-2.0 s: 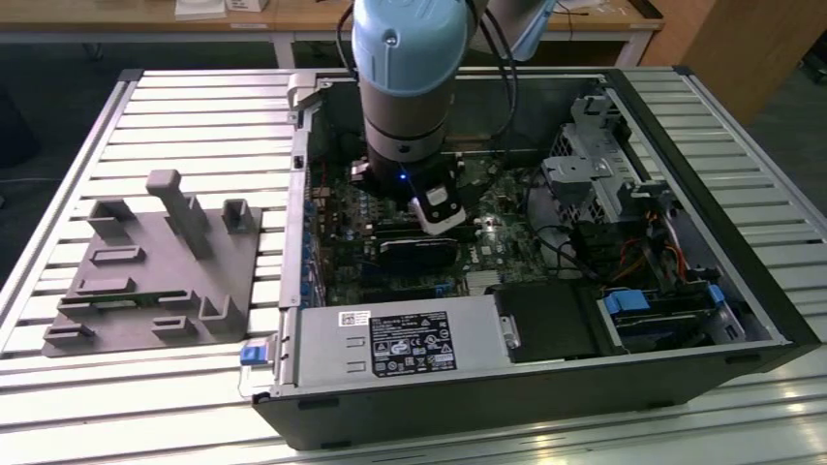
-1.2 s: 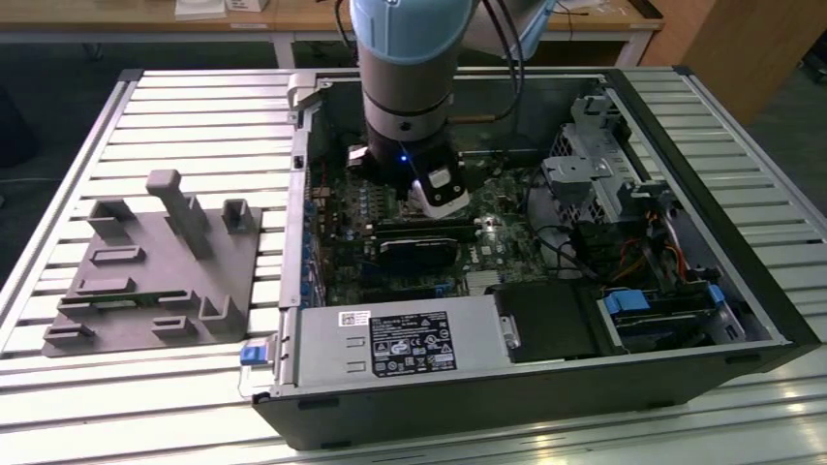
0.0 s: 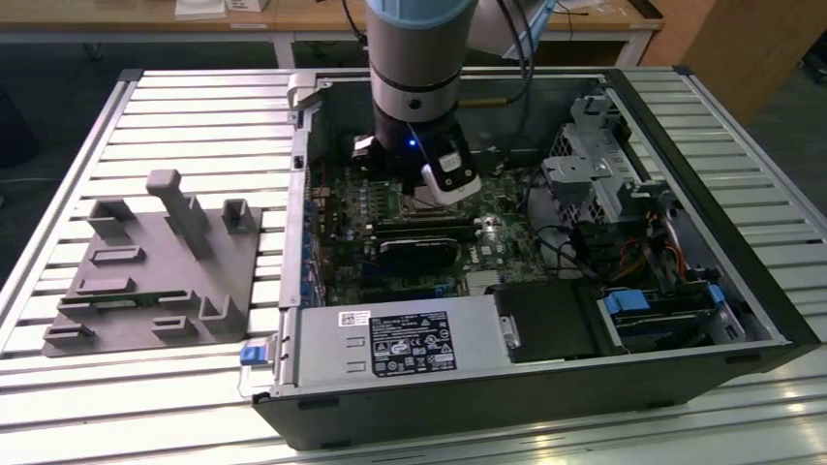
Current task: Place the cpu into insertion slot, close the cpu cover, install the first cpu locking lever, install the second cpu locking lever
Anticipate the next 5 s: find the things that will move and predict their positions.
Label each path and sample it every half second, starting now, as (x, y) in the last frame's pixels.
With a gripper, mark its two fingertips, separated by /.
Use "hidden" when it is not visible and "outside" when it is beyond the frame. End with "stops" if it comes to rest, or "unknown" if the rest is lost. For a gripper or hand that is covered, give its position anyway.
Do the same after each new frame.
gripper: (413, 196)/(413, 196) (421, 199)/(421, 199) (426, 203)/(425, 203) (426, 207)/(426, 207) (425, 211)/(425, 211) (422, 215)/(421, 215) (419, 218)/(419, 218) stops

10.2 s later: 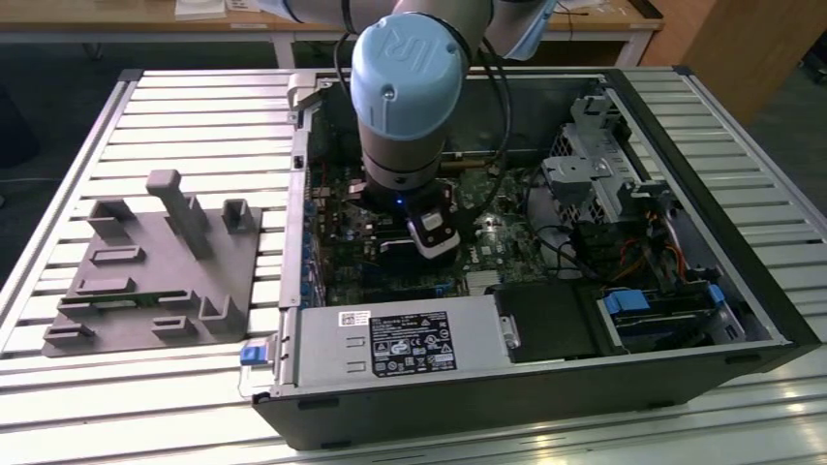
gripper: (402, 224)/(401, 224) (402, 221)/(402, 220) (402, 217)/(402, 217) (404, 222)/(404, 222) (409, 223)/(409, 223) (419, 220)/(419, 220) (425, 216)/(425, 216) (424, 210)/(424, 210) (425, 207)/(424, 207) stops

